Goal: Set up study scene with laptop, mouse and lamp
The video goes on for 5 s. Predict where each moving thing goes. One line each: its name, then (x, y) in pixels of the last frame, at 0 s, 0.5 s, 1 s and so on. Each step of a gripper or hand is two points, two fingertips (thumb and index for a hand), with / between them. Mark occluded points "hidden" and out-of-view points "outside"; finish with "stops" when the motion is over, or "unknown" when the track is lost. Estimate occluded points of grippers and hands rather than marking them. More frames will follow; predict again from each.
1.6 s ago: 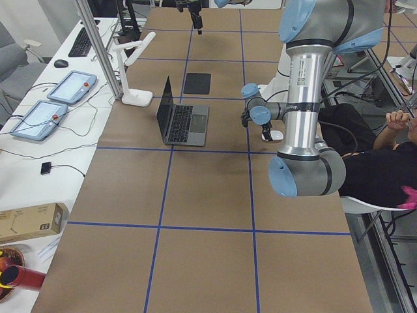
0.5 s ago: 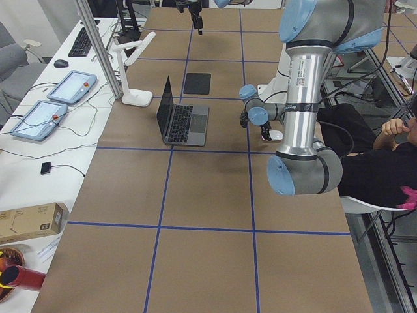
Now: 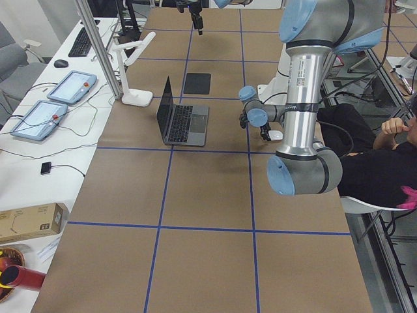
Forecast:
white computer mouse: (272, 136) (272, 136) (272, 136) (272, 135) (271, 134) (269, 131) (258, 127) (242, 117) (225, 105) (211, 94) (207, 86)
robot's left gripper: (270, 140)/(270, 130) (270, 139)/(270, 130) (270, 139)/(270, 130) (270, 139)/(270, 130) (270, 138)/(270, 130) (266, 134)/(266, 126) (253, 131)/(252, 122) (234, 123)/(234, 114) (219, 109)/(220, 100) (209, 97)/(210, 89) (203, 84)/(203, 76)
robot's right gripper: (200, 35)/(196, 29) (201, 35)/(196, 29) (201, 35)/(196, 29) (200, 35)/(196, 29) (201, 35)/(196, 29) (201, 34)/(197, 29) (201, 33)/(197, 27) (201, 31)/(197, 25) (199, 26)/(197, 20) (200, 19)/(199, 13) (201, 14)/(201, 8)

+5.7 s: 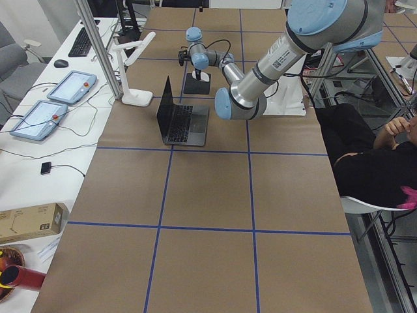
white computer mouse: (201, 76) (199, 77) (198, 79) (198, 81) (196, 83) (194, 86) stops
human hand on the left: (407, 128)/(407, 128) (407, 128)/(407, 128) (407, 128)/(407, 128) (407, 128)/(407, 128) (407, 128)/(407, 128) (407, 128)/(407, 128) (407, 128)/(407, 128) (407, 128)/(407, 128) (396, 130)/(394, 131) (379, 133)/(376, 135) (362, 136)/(357, 139)
robot's left gripper: (200, 80)/(200, 72) (198, 81)/(199, 74) (196, 84)/(197, 77) (196, 86)/(196, 79) (195, 86)/(196, 79) (196, 86)/(196, 79) (197, 88)/(198, 78) (203, 91)/(205, 80) (198, 100)/(202, 88) (179, 129)/(187, 115) (168, 174)/(179, 156)
robot's right gripper: (201, 11)/(202, 6) (202, 10)/(202, 5) (202, 10)/(202, 4) (201, 9)/(202, 4) (201, 9)/(202, 4) (200, 7)/(201, 1) outside outside (203, 1)/outside (208, 5)/outside (209, 5)/outside

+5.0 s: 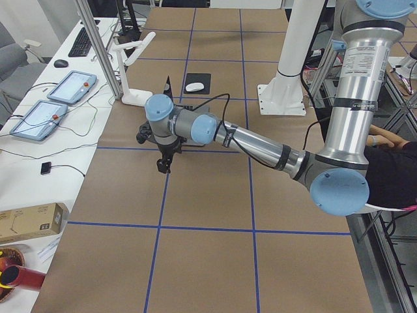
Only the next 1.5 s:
human hand on the left: (362, 136)/(357, 139) (335, 134)/(329, 138) (332, 135)/(326, 139) (332, 136)/(326, 140)
robot's left gripper: (168, 174)/(179, 156) (175, 222)/(184, 199) (188, 230)/(196, 207) (192, 234)/(199, 210)

